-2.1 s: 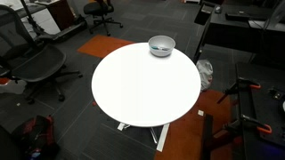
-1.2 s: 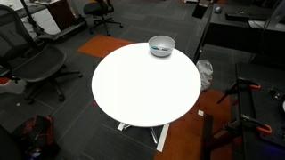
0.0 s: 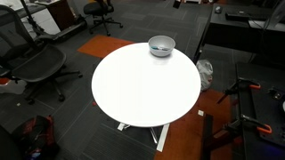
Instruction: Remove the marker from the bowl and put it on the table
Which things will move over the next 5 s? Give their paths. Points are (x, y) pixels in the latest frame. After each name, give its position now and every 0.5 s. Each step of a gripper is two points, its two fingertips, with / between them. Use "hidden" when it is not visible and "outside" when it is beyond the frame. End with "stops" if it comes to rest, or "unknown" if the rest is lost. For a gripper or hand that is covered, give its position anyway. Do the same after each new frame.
gripper: outside/(176, 7) (180, 15)/(174, 24) (179, 19)/(173, 28) (179, 22)/(173, 30) (176, 24)/(172, 33) (170, 25)/(165, 33) (168, 28)/(163, 36) (166, 33)/(161, 41) (164, 38)/(160, 45) (163, 41)/(159, 49) (162, 43)/(159, 50)

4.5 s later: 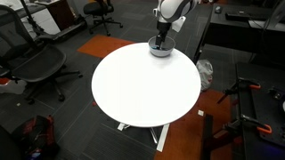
marker with teal cap: (160, 48) (160, 48) (160, 48) (160, 47) (160, 42) (161, 38) (162, 46) (158, 61) (157, 70) (158, 77) (158, 82)
gripper: (163, 42)/(159, 49) (162, 43)/(159, 50) (161, 47)/(159, 49) (160, 47)/(159, 49) (159, 41)/(158, 42) (160, 36)/(159, 38) (160, 45)/(160, 48) (156, 61)/(156, 63) (155, 70)/(156, 72) (155, 76)/(156, 78) (152, 73)/(157, 81)

